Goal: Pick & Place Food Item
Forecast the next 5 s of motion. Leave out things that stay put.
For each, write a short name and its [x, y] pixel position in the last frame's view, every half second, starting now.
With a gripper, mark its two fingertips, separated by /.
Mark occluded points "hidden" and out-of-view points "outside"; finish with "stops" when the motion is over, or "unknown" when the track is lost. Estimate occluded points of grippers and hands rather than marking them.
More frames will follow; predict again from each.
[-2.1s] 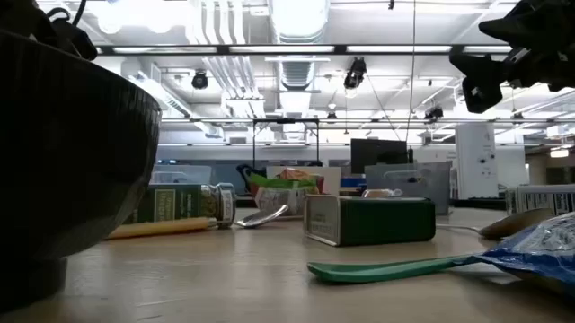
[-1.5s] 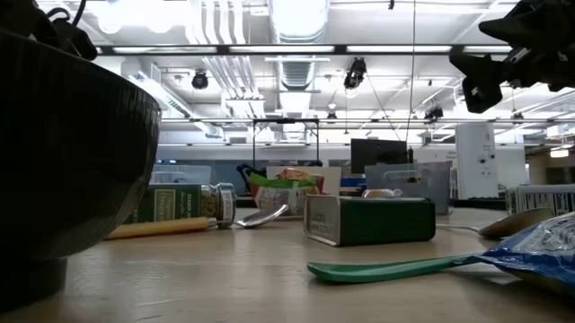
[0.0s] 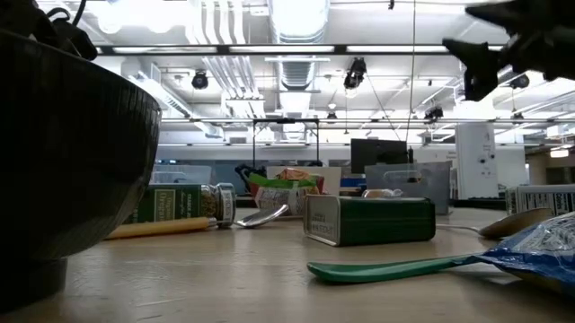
white-capped spice bottle: [559, 205] [559, 205] [559, 205] [559, 205] [559, 205] [559, 205] [559, 205] [561, 201] [552, 197] [544, 199] [537, 202]
robot's left gripper: [142, 111]/[128, 88] [142, 110]/[128, 88] [147, 78]/[138, 42] [150, 51]/[140, 12] [158, 48]/[151, 8] [159, 51]/[152, 14] [162, 56]/[157, 20] [162, 56]/[157, 20] [162, 60]/[158, 25] stops
robot's right gripper: [463, 10]/[442, 40] [447, 10]/[435, 42] [422, 57]/[423, 89] [429, 73]/[443, 97] [490, 95]/[507, 109] [532, 119]/[548, 128] [544, 168]/[553, 168] [544, 190]/[554, 189] [534, 208]/[543, 206] [522, 203]/[534, 202] [497, 182]/[505, 185]

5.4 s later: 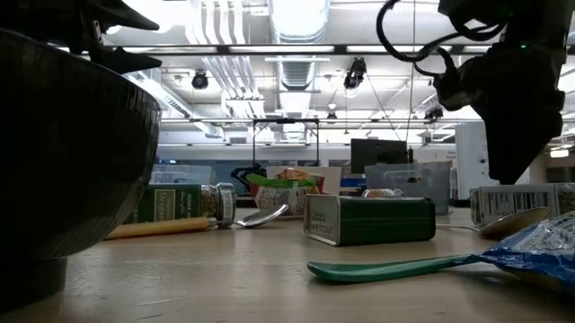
white-capped spice bottle: [532, 205] [529, 205] [528, 205] [528, 205] [528, 205] [528, 205] [528, 205] [528, 204] [518, 187] [461, 120] [344, 49]
robot's left gripper: [162, 62]/[159, 27] [163, 62]/[160, 28] [162, 62]/[160, 27] [163, 62]/[160, 28] [163, 63]/[161, 28] [163, 63]/[161, 28] [163, 63]/[161, 29] [163, 64]/[161, 29] [163, 64]/[161, 29] [171, 53]/[171, 19] [210, 33]/[222, 14]
robot's right gripper: [497, 178]/[507, 185] [481, 162]/[483, 176] [466, 175]/[481, 184] [485, 181]/[501, 187] [486, 181]/[503, 187] [496, 177]/[519, 191] [487, 181]/[507, 194] [487, 229]/[487, 220] [482, 209]/[486, 207] [400, 113]/[420, 125] [339, 43]/[350, 61]

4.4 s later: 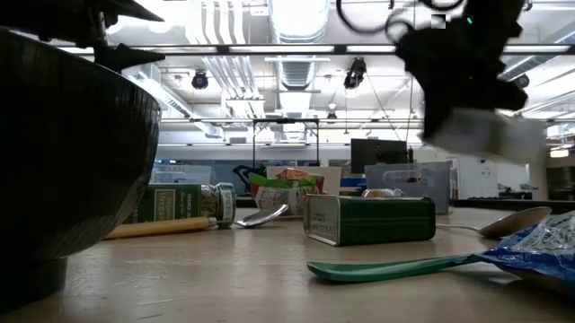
white-capped spice bottle: [486, 135] [362, 60] [324, 33] [321, 24] [321, 17] [320, 14] [319, 13] [316, 12] [309, 9] [305, 8] [304, 9]
robot's left gripper: [167, 54]/[166, 19] [201, 35]/[210, 13] [251, 20]/[267, 2] [294, 18]/outside [281, 28]/[303, 16] [290, 21]/[310, 1] [289, 26]/[314, 2] [287, 24]/outside [289, 25]/outside [289, 21]/outside [293, 14]/[308, 2]
robot's right gripper: [424, 138]/[442, 146] [347, 48]/[359, 66] [326, 30]/[333, 49] [322, 21]/[328, 40] [322, 15]/[327, 34] [321, 13]/[327, 33] [321, 11]/[326, 31] [320, 12]/[324, 31] [306, 2]/[310, 22] [307, 9]/[312, 28] [308, 8]/[313, 28]

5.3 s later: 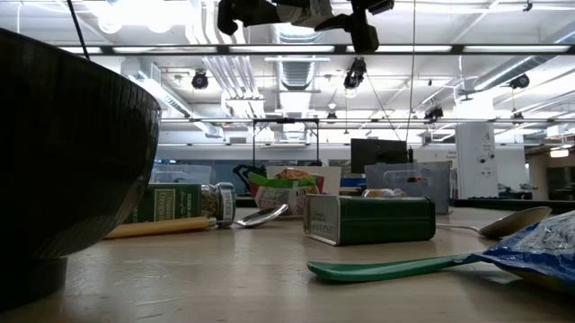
white-capped spice bottle: [304, 8] [294, 4] [245, 32] [216, 80] [187, 127] [167, 159] [160, 166] hidden hidden hidden hidden
robot's left gripper: [292, 12]/outside [275, 3]/outside [227, 33]/[239, 21] [188, 79]/[200, 71] [163, 121]/[171, 118] [156, 144]/[155, 141] [160, 150]/[154, 147] [136, 164]/[128, 160] [139, 167]/[129, 161] [136, 158]/[121, 151] [170, 124]/[171, 115]
robot's right gripper: [308, 7]/[313, 27] outside/[315, 38] [316, 3]/[333, 41] [333, 3]/[353, 40] [334, 6]/[355, 43] [333, 2]/[353, 40] outside/[352, 38] outside/[351, 38] outside/[351, 38] outside/[351, 38] [347, 22]/[369, 60]

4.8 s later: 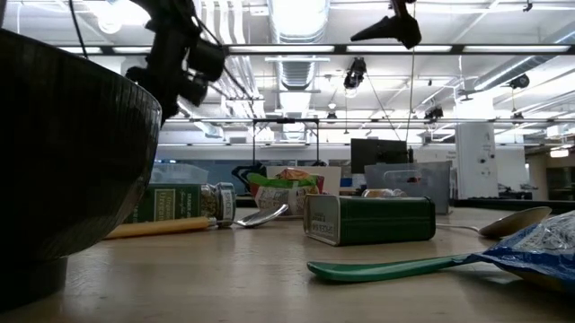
gold spoon with green handle: [481, 252] [481, 252] [481, 252] [481, 252] [481, 252] [481, 252] [481, 252] [481, 252] [481, 252] [481, 252] [444, 249]
robot's left gripper: [152, 139]/[144, 133] [187, 99]/[195, 83] [212, 89]/[224, 66] [213, 89]/[226, 66] [216, 87]/[224, 64] [211, 89]/[217, 67] stops
robot's right gripper: outside/[350, 40] [371, 36]/[398, 76] [526, 45]/[573, 79] outside outside outside outside outside outside outside outside

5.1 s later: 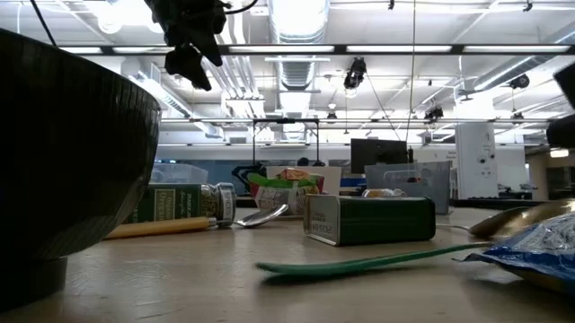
gold spoon with green handle: [435, 249] [368, 253] stops
dark-handled spoon: hidden [562, 133] [481, 99] [431, 115] [425, 131] [418, 144] [411, 157] [420, 169] [419, 181] [419, 185] [422, 192]
robot's left gripper: [209, 90]/[219, 66] [207, 91]/[217, 67] [205, 91]/[219, 66] [201, 86]/[214, 59] [198, 83]/[209, 55] stops
robot's right gripper: outside outside [457, 92]/[457, 92] [418, 120]/[418, 120] [420, 132]/[420, 132] [420, 135]/[420, 135] [410, 159]/[410, 159] [422, 173]/[422, 173] [417, 185]/[417, 185] [418, 192]/[418, 192] [419, 197]/[428, 197]

